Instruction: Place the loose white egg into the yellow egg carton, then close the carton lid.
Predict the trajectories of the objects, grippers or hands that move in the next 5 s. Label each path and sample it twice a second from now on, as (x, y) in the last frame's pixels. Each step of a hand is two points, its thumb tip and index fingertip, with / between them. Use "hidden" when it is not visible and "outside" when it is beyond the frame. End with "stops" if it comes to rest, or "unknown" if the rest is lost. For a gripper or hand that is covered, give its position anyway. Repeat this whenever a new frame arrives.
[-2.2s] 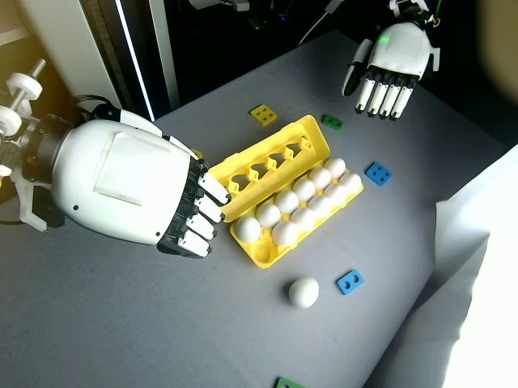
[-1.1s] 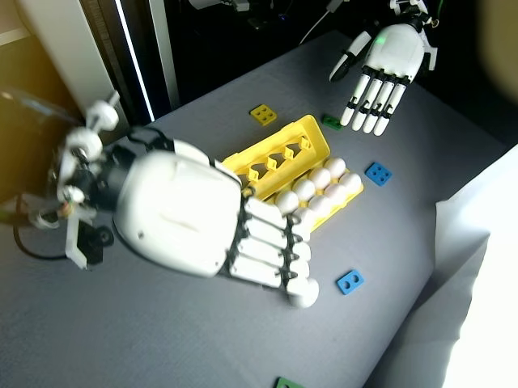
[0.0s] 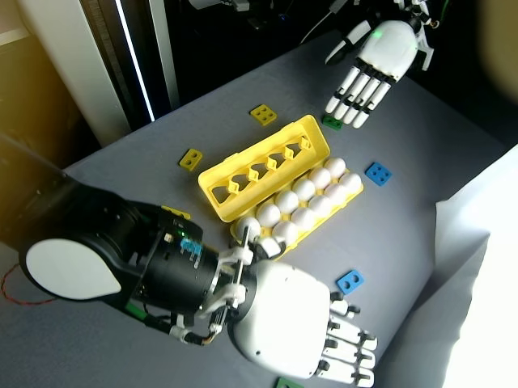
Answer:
left robot hand: (285, 252)/(359, 310) (292, 269)/(358, 311) (297, 278)/(357, 308) (299, 277)/(357, 299) (297, 278)/(352, 300) (295, 280)/(346, 303) (295, 280)/(345, 302) (295, 280)/(342, 298) (291, 275)/(339, 292) (276, 259)/(323, 274) (267, 246)/(313, 258)
right robot hand: (327, 63)/(328, 112) (320, 67)/(318, 114) (315, 69)/(312, 116) (315, 70)/(311, 116) stops

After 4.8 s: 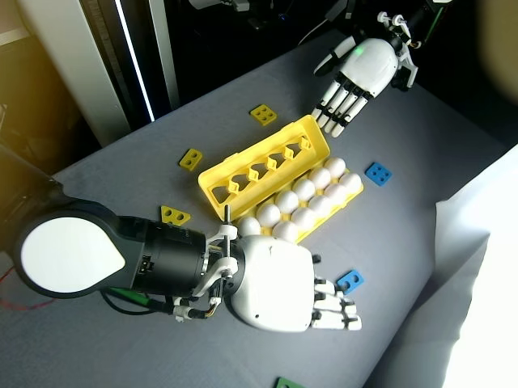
left robot hand: (266, 248)/(313, 261) (267, 242)/(313, 253) (267, 235)/(317, 241) (267, 232)/(318, 237) (265, 232)/(317, 236) (262, 234)/(315, 238) (263, 231)/(317, 236) (268, 220)/(325, 225) (248, 192)/(317, 213) (211, 154)/(297, 201) (173, 115)/(277, 188)
right robot hand: (315, 74)/(314, 117) (315, 74)/(313, 117) (315, 74)/(313, 117) (315, 74)/(313, 117) (315, 74)/(313, 117) (314, 74)/(312, 117) (313, 73)/(311, 117) (310, 72)/(306, 117) (306, 72)/(303, 117) (303, 74)/(301, 118) (299, 76)/(300, 118)

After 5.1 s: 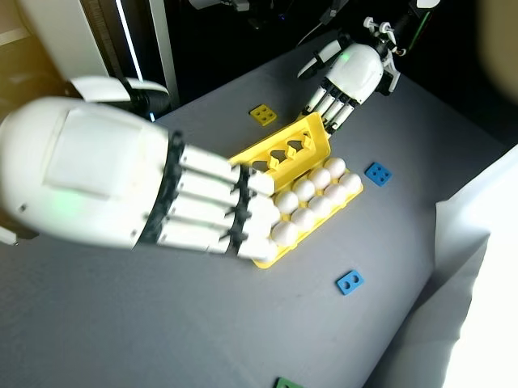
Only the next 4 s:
yellow egg carton lid: (266, 165) (291, 191) (300, 202) stops
left robot hand: (166, 108)/(274, 186) (165, 117)/(271, 193) (166, 122)/(272, 197) (169, 124)/(275, 197) (172, 124)/(277, 197) (174, 125)/(278, 199) (174, 127)/(278, 198) (171, 139)/(268, 198) (177, 141)/(248, 197)
right robot hand: (299, 77)/(299, 118) (310, 78)/(317, 129) (311, 84)/(320, 139) (305, 94)/(314, 148) (303, 99)/(314, 152) (308, 95)/(319, 147) (318, 66)/(325, 115) (326, 52)/(328, 97) (329, 62)/(333, 93)

